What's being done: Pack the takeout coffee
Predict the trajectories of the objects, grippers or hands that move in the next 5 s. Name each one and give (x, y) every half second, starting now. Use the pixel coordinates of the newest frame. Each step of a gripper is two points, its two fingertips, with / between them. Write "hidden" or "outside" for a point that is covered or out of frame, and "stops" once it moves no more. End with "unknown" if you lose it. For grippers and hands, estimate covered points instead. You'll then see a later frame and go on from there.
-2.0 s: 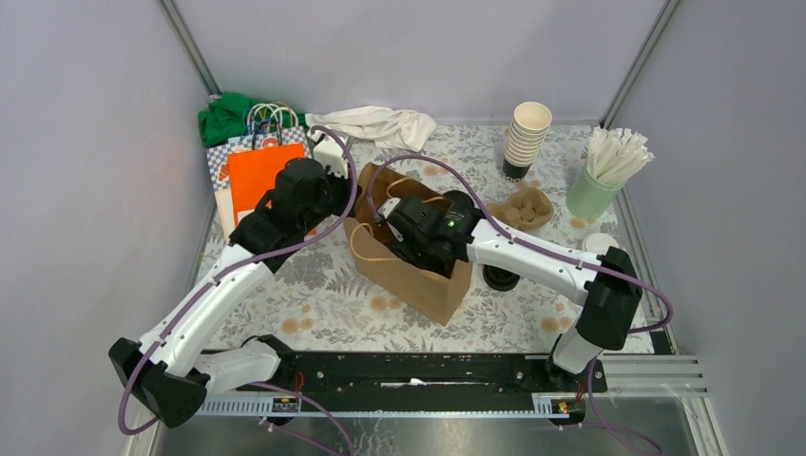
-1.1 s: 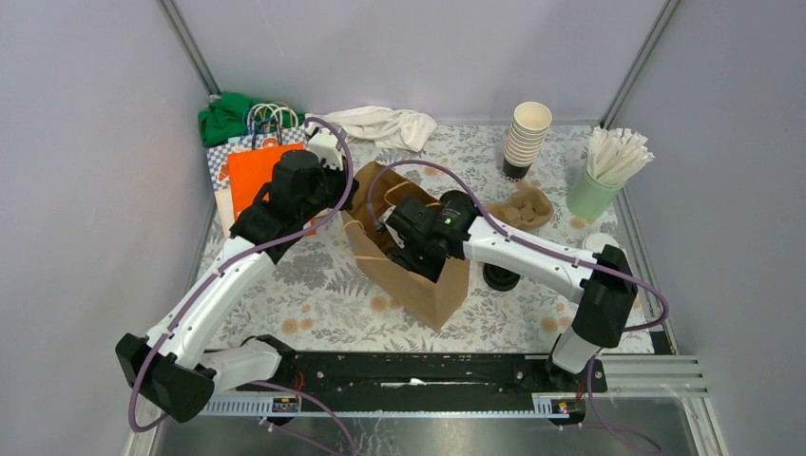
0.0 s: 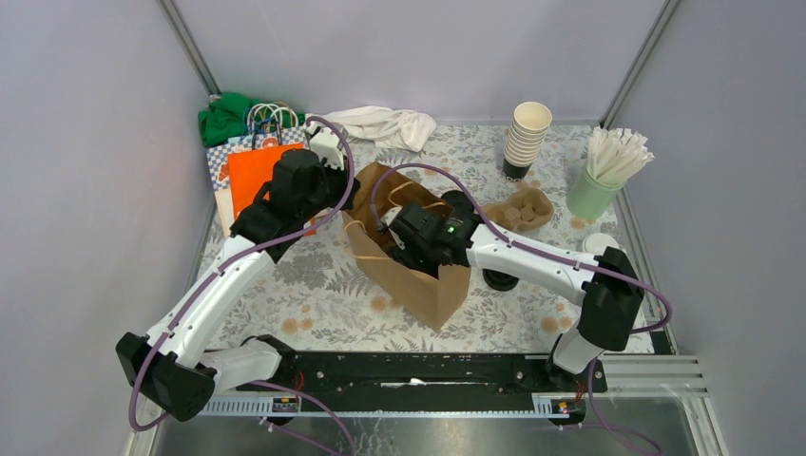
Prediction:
brown paper bag: (405, 247) (405, 247) (408, 246) (408, 246) (408, 246) (408, 246) (410, 243) (404, 238) (393, 236) (384, 234) (377, 232)
black-lidded coffee cup: hidden hidden hidden hidden hidden hidden (436, 263) (431, 255) (423, 251) hidden hidden
robot's left gripper: (358, 183)/(358, 183) (358, 183)/(358, 183) (361, 182)/(361, 182) (361, 182)/(361, 182) (362, 181)/(362, 181) (362, 181)/(362, 181) (359, 181)/(359, 181) (344, 183)/(344, 183) (329, 190)/(329, 190) (321, 194)/(321, 194) (313, 202)/(313, 202)
robot's right gripper: (417, 286)/(435, 264) (417, 286)/(436, 264) (422, 286)/(441, 263) (422, 278)/(441, 255) (419, 281)/(444, 252) (411, 267)/(435, 241) (397, 232)/(425, 205) (393, 198)/(427, 176) (422, 194)/(464, 180) (431, 217)/(461, 210) (435, 206)/(435, 206)

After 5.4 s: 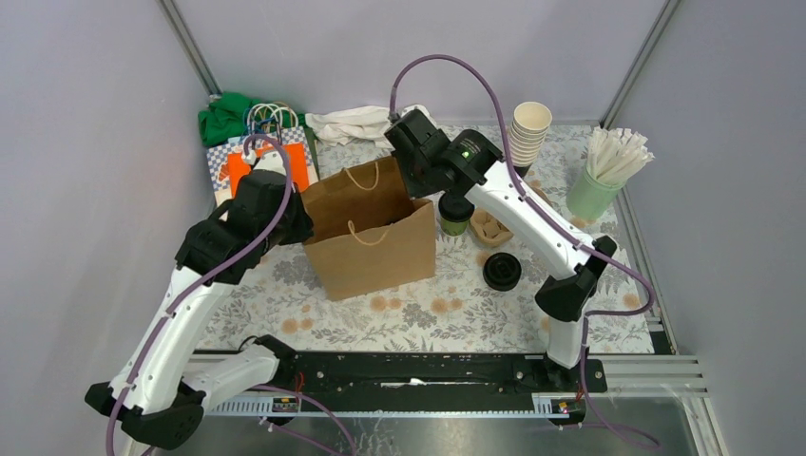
robot's left gripper: (311, 222)/(311, 222) (333, 233)/(335, 233) (311, 219)/(342, 218) (293, 176)/(330, 177) (309, 183)/(335, 184) (315, 180)/(336, 183) (327, 184)/(332, 185) (342, 198)/(342, 198) (355, 215)/(355, 215) (328, 199)/(357, 200) (331, 178)/(361, 179)
robot's right gripper: (416, 186)/(416, 186) (400, 159)/(402, 158) (384, 164)/(414, 150) (406, 158)/(444, 152) (433, 164)/(462, 170) (422, 170)/(444, 175) (428, 174)/(430, 175) (430, 169)/(430, 169) (424, 163)/(429, 163) (411, 168)/(450, 164) (439, 156)/(480, 156)

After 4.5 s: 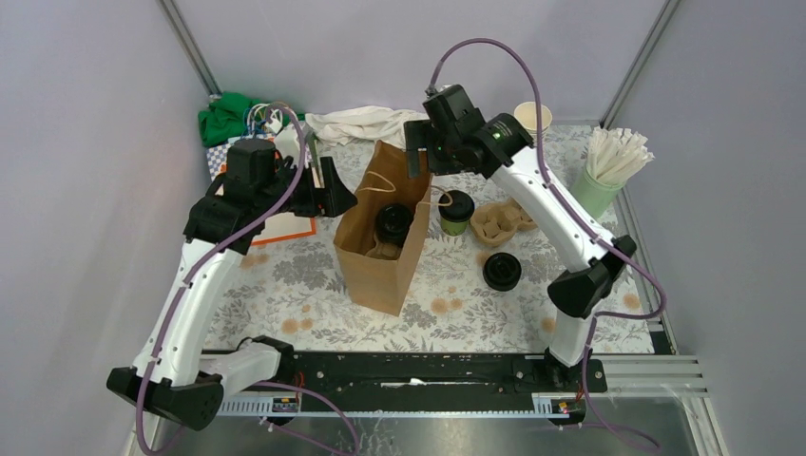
green coffee cup with black lid: (456, 213) (456, 213) (456, 213) (456, 213) (456, 213) (456, 213) (458, 212) (468, 170) (477, 126) (465, 125) (453, 127)
robot's left gripper: (327, 197)/(356, 198) (331, 177)/(362, 179) (332, 175)/(362, 177) (328, 172)/(360, 175) (328, 171)/(360, 174) (328, 170)/(360, 174) (328, 170)/(359, 173) (327, 168)/(359, 172) (324, 170)/(357, 176) (325, 185)/(353, 193) (342, 200)/(361, 204)
robot's right gripper: (412, 169)/(451, 164) (443, 157)/(483, 158) (458, 169)/(497, 173) (446, 194)/(482, 196) (443, 202)/(476, 204) (444, 202)/(473, 203) (447, 200)/(474, 201) (452, 163)/(482, 165) (475, 115)/(510, 120) (463, 119)/(495, 124) (454, 117)/(484, 122)

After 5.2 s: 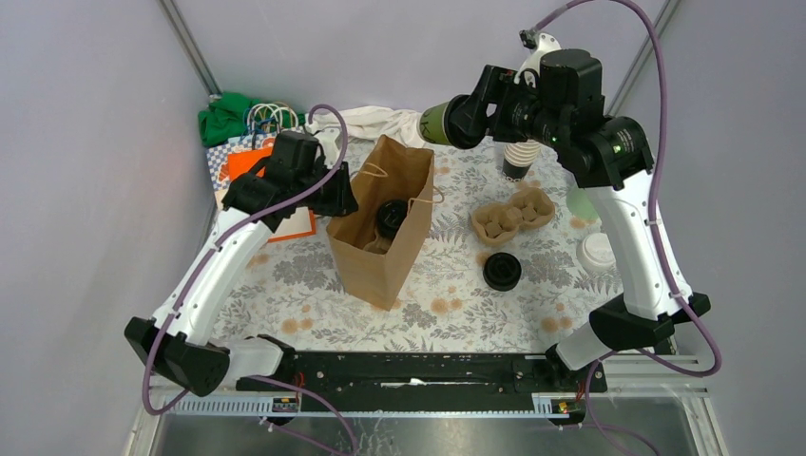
brown paper bag: (382, 223) (395, 220) (409, 216) (421, 214) (425, 215) (428, 215) (428, 215) (428, 215) (428, 215) (428, 216) (430, 222)
black-lidded coffee cup: (392, 220) (399, 217) (407, 214) (413, 212) (415, 212) (416, 213) (416, 213) (416, 213) (416, 213) (416, 216) (418, 221)
green coffee cup with black lid: (451, 123) (448, 119) (444, 114) (442, 113) (443, 124) (445, 138) (455, 162) (466, 173) (455, 188) (444, 199) (444, 209)
robot's left gripper: (351, 206)/(358, 207) (354, 208)/(354, 208) (379, 208)/(379, 208) (397, 207)/(398, 206) (386, 217)/(416, 191) (330, 183)/(362, 160) (351, 139)/(381, 135) (382, 119)/(407, 131) (395, 122)/(414, 138) (409, 136)/(414, 142) (402, 145)/(402, 145)
robot's right gripper: (454, 116)/(484, 119) (451, 117)/(481, 120) (443, 108)/(473, 110) (446, 106)/(476, 108) (451, 113)/(481, 115) (445, 131)/(475, 132) (461, 156)/(494, 154) (468, 167)/(502, 164) (448, 184)/(482, 178) (435, 189)/(469, 183) (444, 209)/(477, 198)

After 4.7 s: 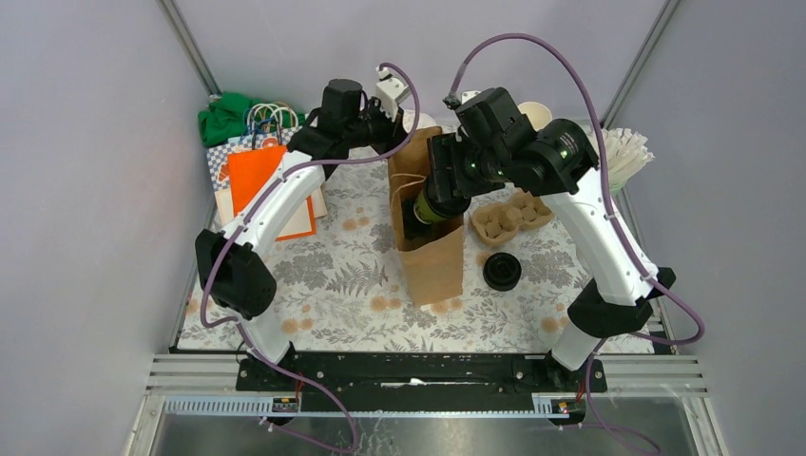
brown paper bag: (427, 217) (432, 226) (434, 231) (435, 231) (440, 231) (445, 238) (450, 243) (456, 247) (459, 248) stops
green coffee cup with black lid: (440, 202) (448, 215) (449, 229) (449, 241) (454, 245) hidden hidden hidden hidden hidden hidden
robot's left gripper: (410, 139)/(410, 139) (401, 152)/(401, 152) (393, 157)/(393, 157) (389, 158)/(389, 158) (391, 159)/(391, 159) (396, 173)/(396, 173) (405, 187)/(405, 187) (407, 184)/(407, 184) stops
robot's right gripper: (432, 192)/(465, 184) (447, 215)/(479, 202) (435, 220)/(464, 205) (432, 240)/(459, 223) (437, 243)/(463, 226) (451, 255)/(477, 236) (463, 264)/(486, 241) (455, 265)/(476, 242) (452, 250)/(475, 228) (466, 257)/(490, 234) (474, 271)/(497, 249)

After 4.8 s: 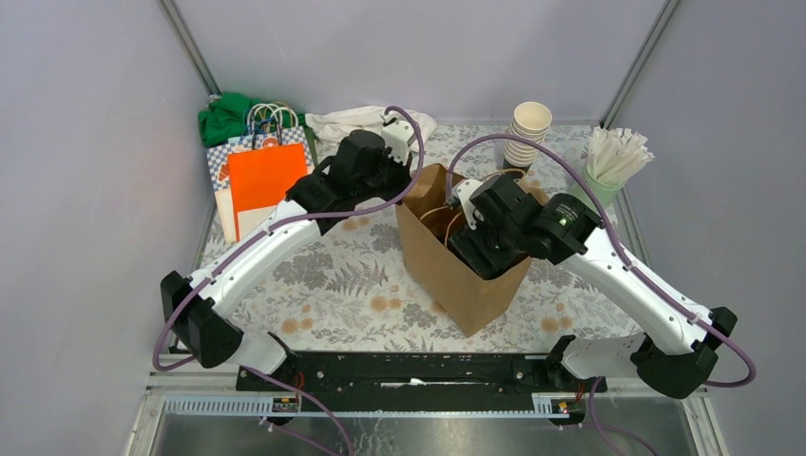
robot's left gripper: (411, 182)/(411, 182) (411, 183)/(411, 183) (411, 185)/(411, 185) (411, 184)/(411, 184) (408, 184)/(408, 184) (400, 181)/(400, 181) (398, 178)/(398, 178) (393, 173)/(393, 173) stops
robot's right gripper: (474, 268)/(497, 245) (474, 280)/(495, 258) (470, 288)/(491, 266) (463, 280)/(484, 259) (462, 280)/(483, 259) (466, 278)/(487, 257) (469, 275)/(490, 253) (465, 280)/(486, 260) (457, 281)/(477, 261) stops

